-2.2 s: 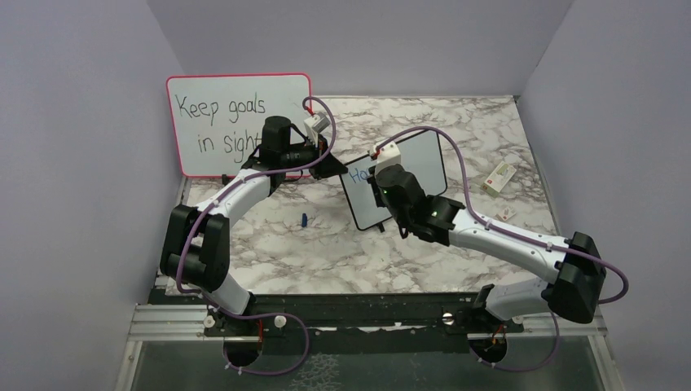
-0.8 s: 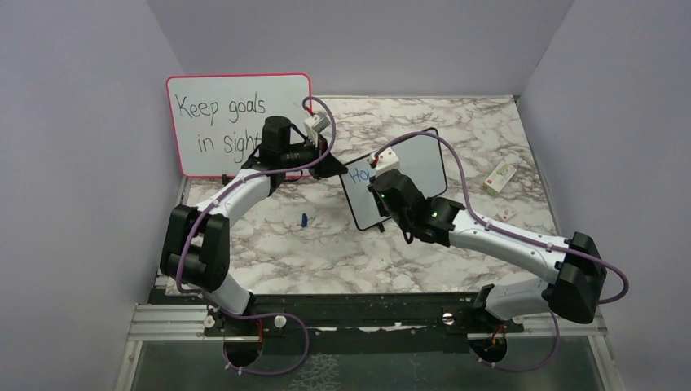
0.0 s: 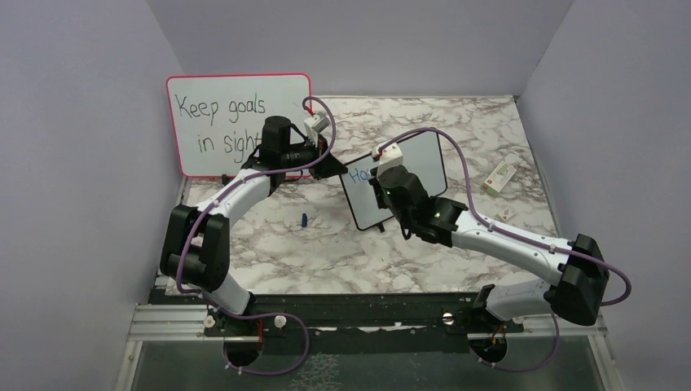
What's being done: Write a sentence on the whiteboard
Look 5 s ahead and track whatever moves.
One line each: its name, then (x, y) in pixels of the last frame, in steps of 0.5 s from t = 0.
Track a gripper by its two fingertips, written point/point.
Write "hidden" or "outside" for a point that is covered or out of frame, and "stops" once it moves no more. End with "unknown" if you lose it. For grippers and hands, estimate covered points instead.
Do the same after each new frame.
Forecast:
robot's right gripper: (376, 181)/(379, 180) (375, 180)/(378, 178) (377, 178)/(380, 177) (381, 180)/(384, 178) (381, 186)/(384, 185) (378, 187)/(381, 186) (385, 179)/(388, 178) (385, 179)/(388, 178) (385, 178)/(388, 177) (388, 177)/(391, 176) (389, 175)/(393, 174)

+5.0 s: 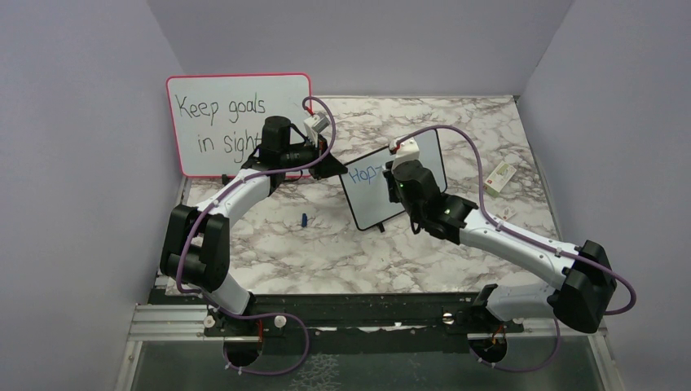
white marker pen: (390, 171) (389, 170) (387, 170) (387, 172) (390, 175) (397, 176) (403, 175) (412, 170) (412, 168) (410, 164) (408, 160)
robot's right gripper: (389, 175)/(393, 175) (388, 173)/(391, 172) (383, 173)/(386, 172) (383, 178)/(387, 177) (389, 184)/(393, 183) (393, 181)/(396, 180) (399, 177)/(402, 176) (409, 172)/(413, 171) (408, 170)/(411, 169) (407, 165)/(410, 164) (404, 162)/(407, 161)

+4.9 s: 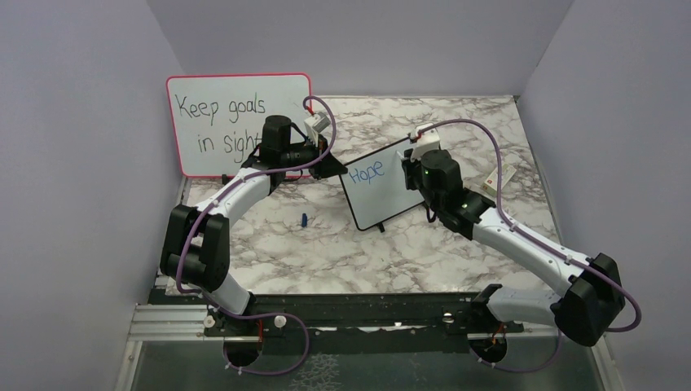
white marker pen: (408, 160) (406, 160) (406, 166) (407, 174) (406, 177) (406, 171) (404, 168) (407, 165) stops
robot's right gripper: (405, 162)/(408, 161) (401, 161)/(404, 160) (402, 166)/(405, 165) (404, 180)/(407, 178) (403, 180)/(406, 179) (402, 173)/(405, 171) (400, 170)/(403, 169) (404, 168)/(407, 166) stops

